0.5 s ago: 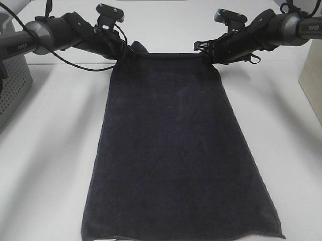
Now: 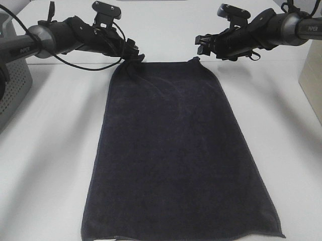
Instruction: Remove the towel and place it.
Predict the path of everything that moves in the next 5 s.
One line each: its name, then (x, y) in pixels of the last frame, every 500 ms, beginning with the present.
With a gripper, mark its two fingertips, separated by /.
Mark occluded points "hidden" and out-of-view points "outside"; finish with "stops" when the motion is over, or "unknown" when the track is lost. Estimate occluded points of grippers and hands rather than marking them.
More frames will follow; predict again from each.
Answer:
left gripper: (137, 49)/(135, 57) (137, 53)/(134, 59) (136, 56)/(133, 61) (137, 59)/(133, 64) (137, 69)/(135, 75) (138, 69)/(136, 74) (138, 64)/(136, 69) (139, 60)/(137, 66) (139, 39)/(138, 46) outside outside
right gripper: (196, 40)/(198, 51) (192, 44)/(194, 54) (187, 47)/(190, 56) (184, 55)/(189, 62) (186, 51)/(192, 59) (189, 52)/(195, 60) (199, 47)/(205, 56) (201, 43)/(204, 53) (197, 29)/(198, 36) outside outside

